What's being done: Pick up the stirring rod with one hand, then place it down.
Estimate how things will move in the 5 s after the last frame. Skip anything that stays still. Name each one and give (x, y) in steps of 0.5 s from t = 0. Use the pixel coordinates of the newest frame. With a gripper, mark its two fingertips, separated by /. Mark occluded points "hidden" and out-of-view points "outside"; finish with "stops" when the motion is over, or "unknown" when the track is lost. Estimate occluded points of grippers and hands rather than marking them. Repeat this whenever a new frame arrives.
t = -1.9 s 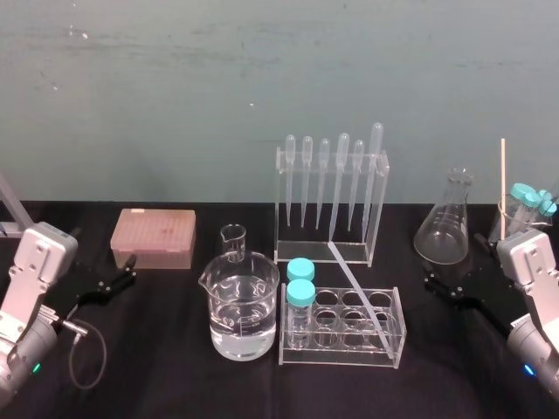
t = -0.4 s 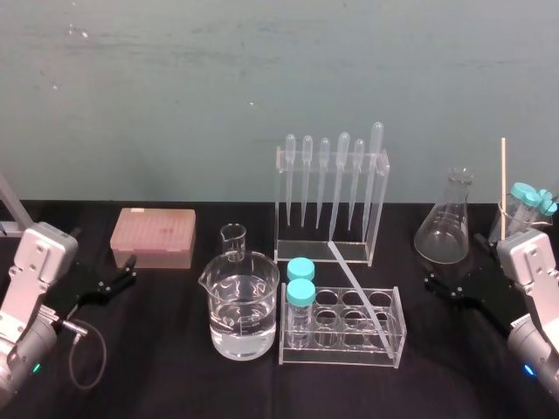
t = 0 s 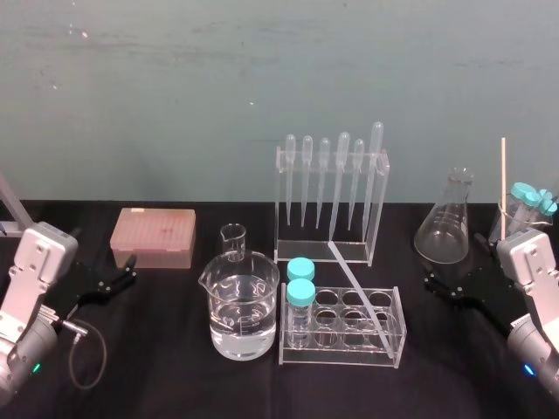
translucent white stirring rod: (362, 300) (362, 300) (362, 300) (362, 300) (362, 300) (362, 300) (362, 298) (365, 294) (367, 289) (383, 225) (393, 194)
robot's right gripper: (424, 262)/(472, 237) (424, 261)/(472, 237) (400, 239)/(449, 209) (340, 269)/(380, 232) (321, 275)/(356, 245) (322, 275)/(356, 245) (324, 272)/(352, 248) (335, 265)/(345, 255) (341, 263)/(344, 260) (368, 191)/(372, 188) (397, 145)/(401, 143)

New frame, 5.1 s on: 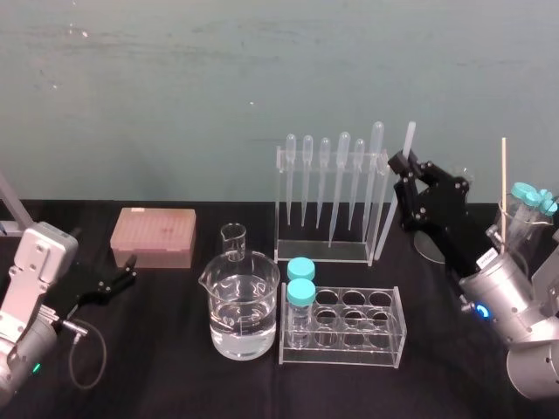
translucent white stirring rod: (394, 191) (393, 205) (393, 204) (393, 203) (393, 203) (393, 203) (393, 203) (393, 203) (393, 203) (391, 210) (387, 228)
robot's right gripper: (395, 154)/(398, 152) (393, 166)/(397, 164) (393, 165)/(396, 163) (393, 165)/(396, 163) (393, 165)/(396, 163) (393, 165)/(396, 163) (393, 165)/(396, 163) (393, 165)/(396, 163) (393, 165)/(396, 163) (390, 166)/(394, 164) (379, 194)/(383, 191)

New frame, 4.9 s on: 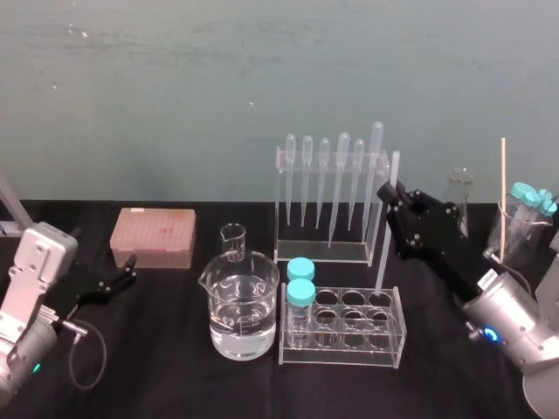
translucent white stirring rod: (387, 223) (385, 249) (382, 260) (373, 275) (369, 289) (368, 292) (366, 297) stops
robot's right gripper: (383, 184)/(386, 181) (377, 211)/(380, 208) (372, 223)/(375, 220) (359, 240)/(362, 237) (353, 255)/(356, 252) (354, 255)/(357, 252) (350, 256)/(358, 248) (340, 262)/(364, 240) (369, 209)/(410, 183) (441, 239)/(484, 238) (440, 233)/(483, 231)

